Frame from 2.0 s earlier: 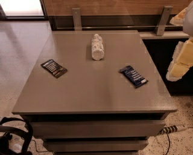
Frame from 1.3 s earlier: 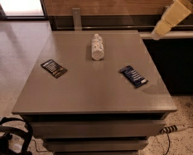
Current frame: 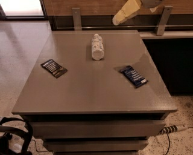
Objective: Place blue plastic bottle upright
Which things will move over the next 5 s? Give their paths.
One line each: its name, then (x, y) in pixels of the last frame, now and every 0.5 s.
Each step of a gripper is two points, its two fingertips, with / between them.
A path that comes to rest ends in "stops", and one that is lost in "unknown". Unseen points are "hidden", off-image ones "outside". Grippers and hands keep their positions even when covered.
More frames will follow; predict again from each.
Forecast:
robot gripper with yellow fingers: (115, 23)/(152, 12) (112, 22)/(150, 13) (105, 22)/(144, 16) (95, 24)/(136, 18) (87, 27)/(126, 20) (81, 31)/(118, 24) (79, 36)/(115, 30) (79, 40)/(115, 33) (79, 43)/(114, 37) (79, 46)/(113, 40) (78, 48)/(112, 43)

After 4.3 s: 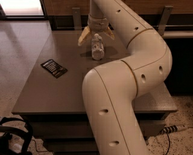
clear plastic bottle with white cap: (97, 48) (97, 48) (97, 48) (97, 48) (95, 48) (95, 47) (96, 46) (103, 42) (112, 37) (118, 26) (119, 17)
robot gripper with yellow fingers: (79, 45)/(114, 39) (78, 47)/(113, 42) (78, 49)/(112, 45) (81, 50)/(107, 48) (87, 52)/(102, 49) (88, 52)/(102, 49) (88, 51)/(103, 48) (95, 47)/(110, 43) (104, 42)/(120, 39) (110, 31)/(119, 26) (111, 23)/(117, 16)

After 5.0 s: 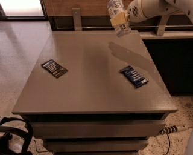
clear plastic bottle with white cap: (119, 17) (111, 14) (106, 12) (101, 15) (101, 18) (101, 21) (103, 26) (103, 28) (103, 30) stops
robot gripper with yellow fingers: (111, 23)/(117, 16) (105, 20)/(110, 14) (100, 18)/(105, 12) (96, 22)/(102, 15) (96, 26)/(102, 18) (97, 30)/(102, 22) (100, 35)/(104, 27) (99, 37)/(104, 29) (99, 39)/(103, 31) stops

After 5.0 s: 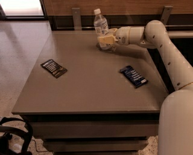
clear plastic bottle with white cap: (102, 31) (102, 31) (102, 31) (101, 31) (101, 31) (100, 31) (100, 29) (104, 29) (107, 30) stops
robot gripper with yellow fingers: (98, 40)/(103, 32) (98, 40)/(103, 32) (98, 40)/(103, 32) (97, 40)/(102, 33) (97, 40)/(102, 32) (96, 40)/(101, 33) (96, 39)/(101, 31) (100, 39)/(105, 31) (102, 40)/(108, 33) stops

